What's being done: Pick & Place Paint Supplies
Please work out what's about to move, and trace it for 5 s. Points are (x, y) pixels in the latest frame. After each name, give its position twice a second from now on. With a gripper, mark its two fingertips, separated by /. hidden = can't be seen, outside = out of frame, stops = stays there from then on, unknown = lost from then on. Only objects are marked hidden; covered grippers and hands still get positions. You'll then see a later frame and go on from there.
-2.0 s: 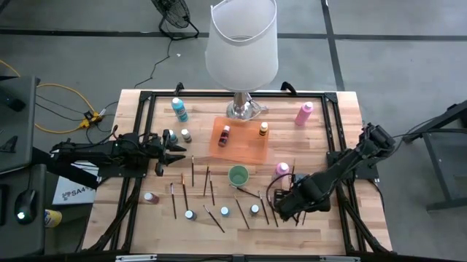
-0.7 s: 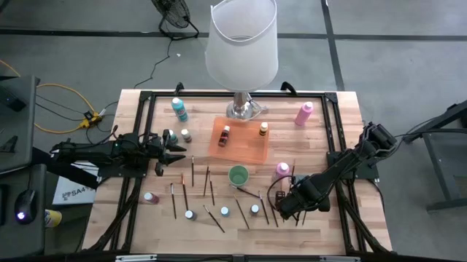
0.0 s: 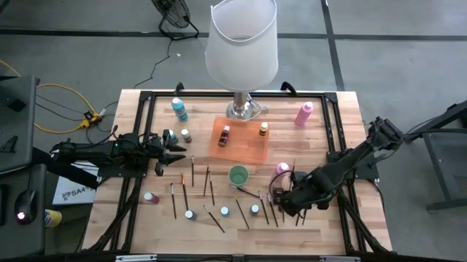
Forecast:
red-brown paint bottle: (282, 188) (263, 175) (261, 157) (259, 139) (258, 139) (259, 138) stops
robot's right gripper: (287, 203)/(293, 204) (269, 171)/(274, 172) (262, 142)/(267, 141) (262, 138)/(265, 134) (262, 140)/(266, 136) (261, 136)/(266, 134) (263, 136)/(268, 135) (264, 137)/(270, 136) (263, 137)/(271, 135) stops

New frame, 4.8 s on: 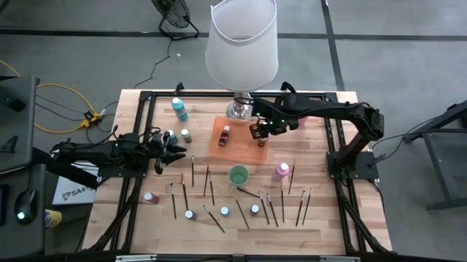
robot's left gripper: (187, 152)/(186, 157) (187, 152)/(186, 157) (187, 152)/(186, 157) (193, 148)/(194, 152) (216, 146)/(218, 150) (220, 135)/(223, 137) (219, 134)/(223, 136) (219, 134)/(223, 136) (223, 130)/(227, 133) (220, 127)/(224, 131) (218, 127)/(223, 129)
robot's right gripper: (263, 137)/(271, 135) (272, 136)/(278, 131) (272, 130)/(276, 123) (280, 137)/(281, 132) (297, 140)/(296, 134) (300, 150)/(297, 143) (298, 155)/(294, 149) (299, 161)/(294, 155) stops

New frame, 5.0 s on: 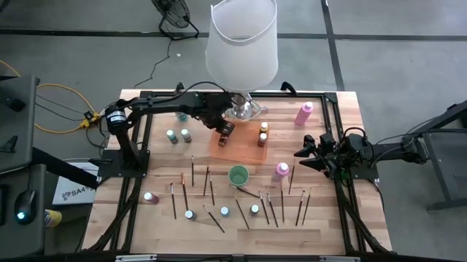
dark maroon paint bottle: (224, 136) (224, 136) (224, 136) (224, 136) (225, 137) (226, 137) (228, 138) (224, 141) (222, 144) stops
robot's left gripper: (218, 127)/(223, 129) (224, 132)/(229, 135) (222, 131)/(231, 138) (220, 132)/(228, 139) (223, 136)/(229, 141) (224, 136)/(230, 140) (230, 131)/(237, 137) (231, 129)/(238, 136) (227, 132)/(233, 139) (226, 137)/(232, 144) (225, 137)/(231, 144)

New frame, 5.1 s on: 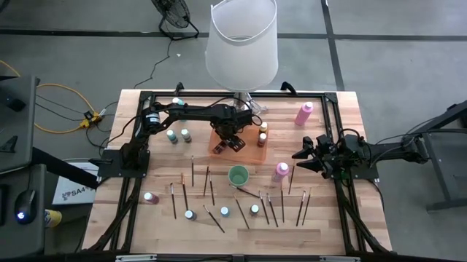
dark maroon paint bottle: (222, 146) (226, 143) (240, 139) (249, 139) (250, 145) (252, 148) stops
robot's left gripper: (225, 137)/(231, 144) (227, 139)/(230, 142) (249, 130)/(251, 134) (255, 133)/(256, 137) (256, 140)/(256, 145) (259, 143)/(259, 148) stops

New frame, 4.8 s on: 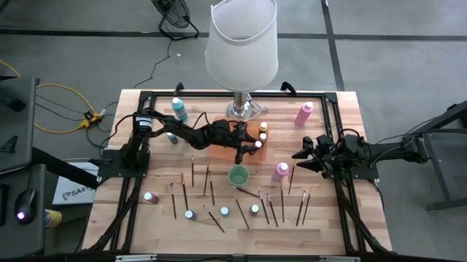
robot's left gripper: (259, 142)/(259, 148) (261, 138)/(261, 143) (262, 139)/(262, 145) (262, 140)/(262, 146) (262, 139)/(262, 148) (263, 138)/(263, 147) (262, 133)/(262, 142) (251, 133)/(250, 143) (230, 124)/(232, 133) (205, 122)/(209, 130) (181, 127)/(187, 132)

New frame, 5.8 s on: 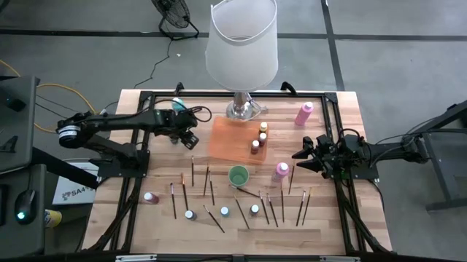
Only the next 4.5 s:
gray-brown paint bottle: (186, 135) (186, 135) (188, 135) (202, 131) (218, 131) (233, 132) (249, 132) (249, 134) stops
robot's left gripper: (183, 129)/(190, 135) (184, 130)/(188, 134) (184, 130)/(188, 133) (197, 123)/(200, 127) (219, 123)/(221, 128) (237, 124)/(239, 129) (248, 125)/(249, 130) (249, 127)/(249, 132) stops

